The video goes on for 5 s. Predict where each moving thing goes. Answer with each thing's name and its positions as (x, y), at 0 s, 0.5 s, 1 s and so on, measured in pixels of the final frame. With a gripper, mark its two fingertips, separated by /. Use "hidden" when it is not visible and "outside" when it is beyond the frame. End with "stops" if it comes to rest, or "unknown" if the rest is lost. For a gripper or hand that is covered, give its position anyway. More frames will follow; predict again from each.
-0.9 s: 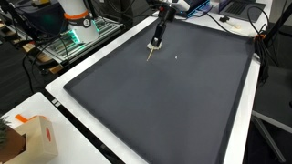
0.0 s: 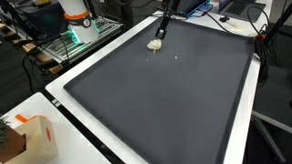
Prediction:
thin wooden stick: (156, 46) (159, 38) (159, 32) (158, 28) (159, 25) (159, 24) (160, 23) (160, 23) (161, 23) (160, 25) (159, 28)
gripper: (160, 39)/(160, 39) (162, 31)/(162, 31) (162, 25)/(161, 24) (161, 20)/(161, 19) (161, 18)/(160, 17) (161, 18)/(160, 17) (162, 18)/(161, 17) (162, 20)/(161, 18) (162, 22)/(161, 20) (161, 24)/(160, 22) (159, 27)/(159, 26)

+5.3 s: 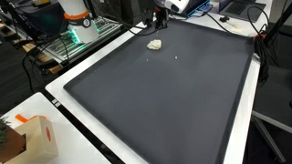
thin wooden stick: (159, 30) (159, 34) (160, 37) (161, 38) (162, 38) (164, 36) (164, 32) (164, 30) (164, 28) stops
gripper: (158, 30)/(158, 28) (158, 33)/(158, 31) (159, 35)/(159, 32) (161, 35)/(160, 33) (162, 36)/(162, 34) (165, 33)/(164, 31) (164, 29)/(164, 27) (165, 25)/(164, 23) (166, 21)/(165, 20) stops

